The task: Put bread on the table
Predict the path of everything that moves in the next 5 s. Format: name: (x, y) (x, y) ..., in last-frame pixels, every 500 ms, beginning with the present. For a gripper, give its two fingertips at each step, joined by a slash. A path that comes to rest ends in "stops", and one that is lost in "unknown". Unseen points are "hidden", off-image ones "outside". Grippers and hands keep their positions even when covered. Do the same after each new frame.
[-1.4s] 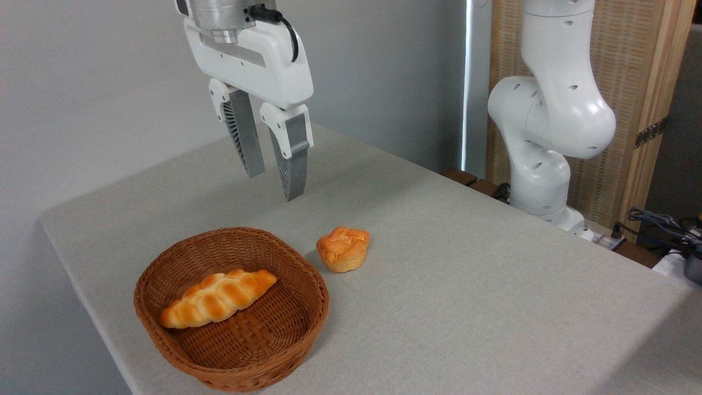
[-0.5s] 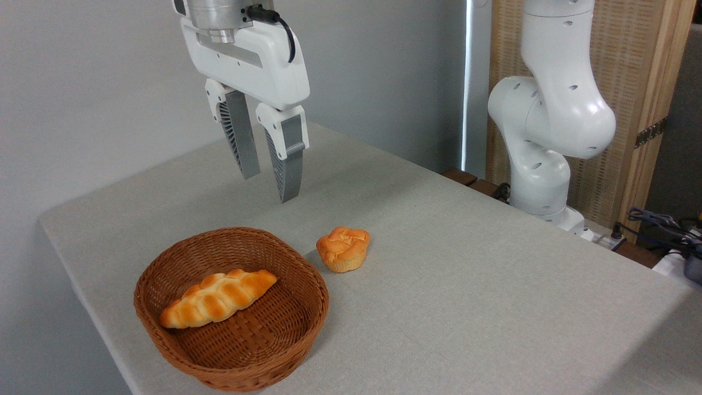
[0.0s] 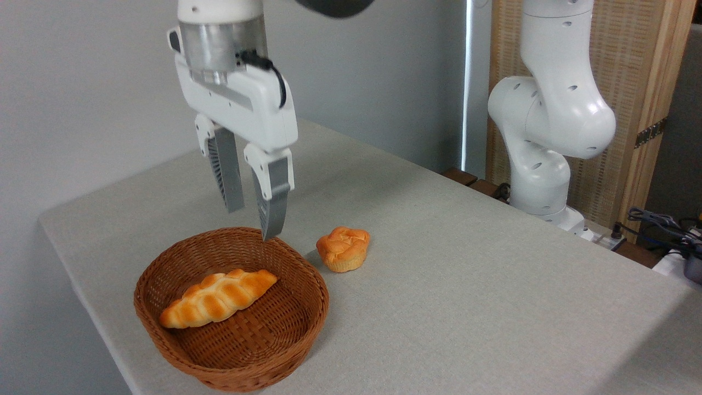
long golden ridged bread: (218, 298) (218, 298) (218, 298) (217, 298) (216, 299) (216, 300) (215, 301) (214, 302) (216, 275) (262, 238) (328, 230)
white gripper with gray fingers: (236, 210)/(271, 237) (233, 230)/(265, 258) (231, 250)/(260, 279) (226, 271)/(252, 301) (222, 275)/(246, 304) (218, 279)/(240, 307) (217, 286)/(234, 306) (214, 285)/(229, 304) (213, 253)/(229, 270) (258, 214)/(276, 231) (322, 206)/(342, 224)

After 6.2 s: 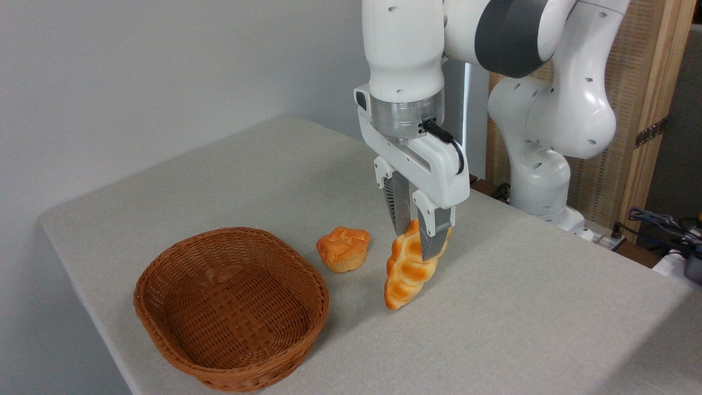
long golden ridged bread: (415, 261) (445, 275) stops
white gripper with gray fingers: (403, 236)/(430, 259) (398, 228)/(431, 260) (365, 200)/(400, 233) (296, 173)/(333, 199) (272, 167)/(312, 190) (261, 184)/(299, 208) (245, 191)/(282, 218) (244, 188)/(280, 215) (246, 182)/(282, 209) (254, 184)/(291, 209) (260, 187)/(297, 211)

